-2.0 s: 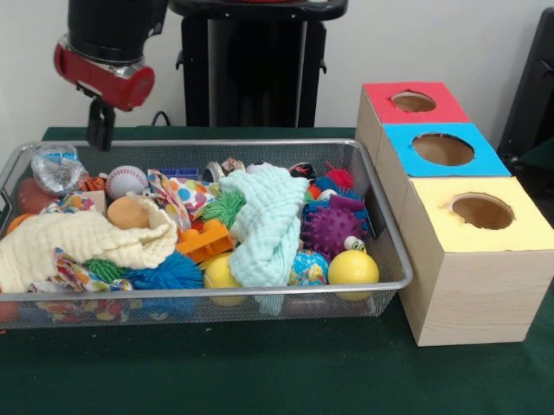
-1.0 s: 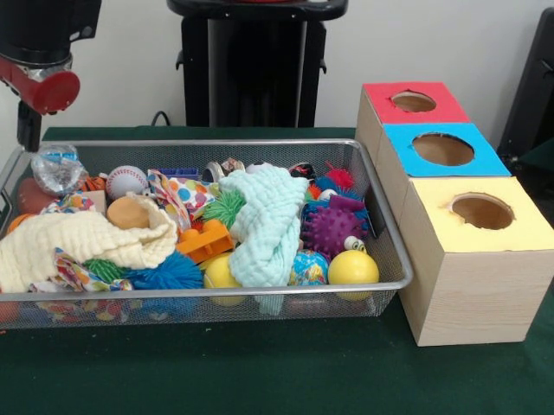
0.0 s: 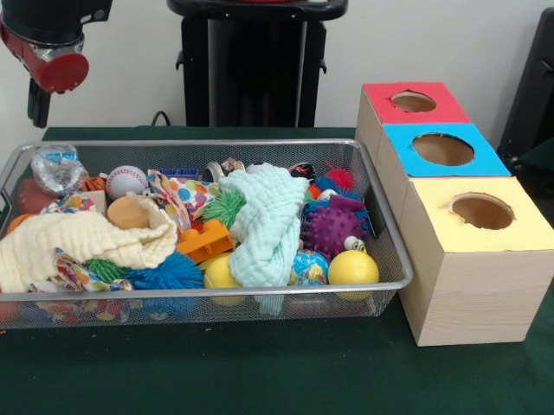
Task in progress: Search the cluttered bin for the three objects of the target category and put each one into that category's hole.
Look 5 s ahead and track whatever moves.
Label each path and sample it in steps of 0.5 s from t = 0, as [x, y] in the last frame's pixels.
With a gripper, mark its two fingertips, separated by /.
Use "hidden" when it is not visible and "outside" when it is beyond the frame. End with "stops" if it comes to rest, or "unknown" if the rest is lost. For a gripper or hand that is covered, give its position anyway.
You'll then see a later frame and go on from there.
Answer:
gripper: [29, 118]/[29, 118] [47, 133]/[30, 112] [60, 136]/[44, 116] [67, 144]/[52, 124] [63, 162]/[49, 142] [59, 189]/[45, 170] [59, 200]/[45, 182] [57, 192]/[43, 173] [48, 170]/[34, 152] [16, 158]/[5, 140] outside

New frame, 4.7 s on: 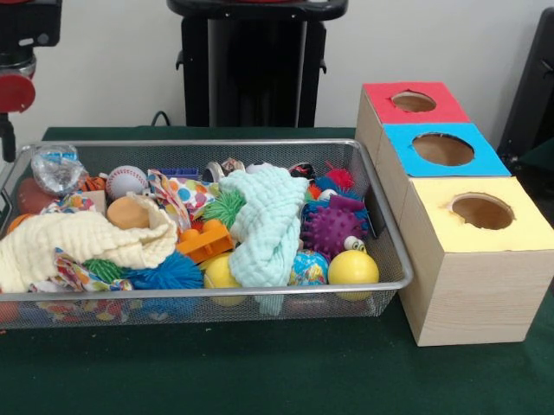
crushed clear plastic bottle: [58, 169] [58, 169] [58, 169] [58, 169] [58, 169] [58, 169] [55, 171] [50, 173] [50, 176] [48, 181] [43, 189]
gripper: [1, 153]/outside outside [25, 144]/[17, 126] [55, 143]/[45, 126] [67, 143]/[57, 125] [70, 149]/[60, 132] [67, 153]/[57, 136] [53, 156]/[45, 139] [54, 165]/[46, 149] [57, 175]/[47, 160] [53, 185]/[43, 170]

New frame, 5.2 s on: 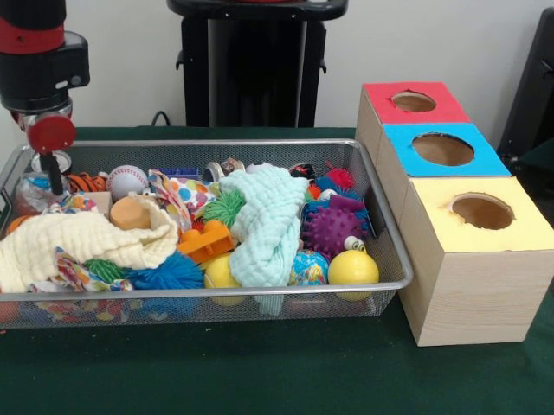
crushed clear plastic bottle: [42, 193] [40, 195] [39, 189] [36, 152] [22, 122] [84, 116] [171, 105] [216, 93] [243, 79] [259, 61] [283, 47]
gripper: [52, 190]/[44, 179] [49, 193]/[43, 185] [48, 185]/[42, 177] [40, 140]/[32, 132] [30, 115]/[22, 108] [91, 108]/[81, 102] [172, 97]/[161, 91] [220, 86]/[208, 81] [250, 72]/[238, 67] [269, 50]/[256, 45] [295, 39]/[282, 33]

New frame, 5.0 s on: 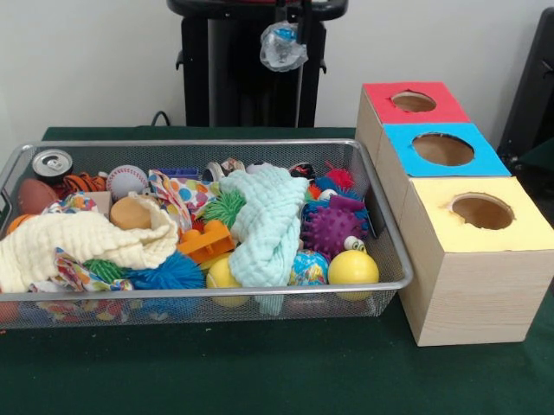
crushed clear plastic bottle: [283, 47] [305, 53] [312, 61] [318, 58] [320, 51] [311, 48] [309, 47] [311, 47] [312, 49] [319, 49] [319, 50]
gripper: [295, 39]/[282, 33] [315, 44]/[301, 38] [319, 56]/[306, 49] [329, 51]/[314, 44] [331, 43]/[316, 36] [320, 40]/[306, 32] [318, 39]/[305, 31] [320, 39]/[307, 32] [322, 40]/[309, 33] [331, 42]/[316, 35] [329, 42]/[315, 35]

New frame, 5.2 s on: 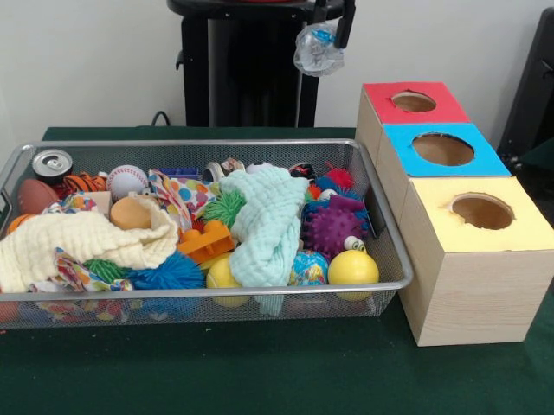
crushed clear plastic bottle: [319, 50] [313, 60] [337, 67] [364, 68] [389, 60] [405, 70] [424, 90] [454, 105] [481, 108] [477, 106] [438, 115]
gripper: [325, 44]/[312, 37] [327, 57]/[314, 49] [356, 67]/[342, 59] [387, 56]/[372, 48] [408, 54]/[392, 45] [422, 69]/[406, 59] [445, 93]/[428, 84] [480, 103]/[464, 93] [500, 100]/[484, 91] [474, 103]/[459, 94] [428, 117]/[415, 106]

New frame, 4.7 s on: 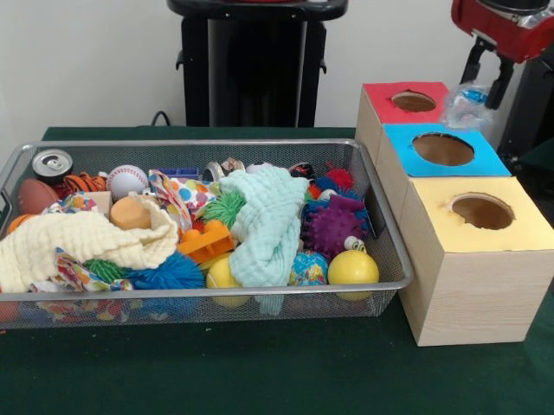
crushed clear plastic bottle: [467, 106] [418, 121] [411, 129] [416, 132] [427, 131] [435, 133] [439, 135] [444, 133] [441, 132] [441, 135] [437, 144]
gripper: [475, 103]/[461, 93] [429, 116]/[416, 106] [415, 128]/[403, 118] [424, 129]/[412, 119] [438, 127]/[425, 117] [444, 129]/[431, 119] [449, 131]/[436, 122] [454, 129]/[442, 120] [451, 129]/[440, 119] [448, 132]/[437, 122] [444, 143]/[433, 133]

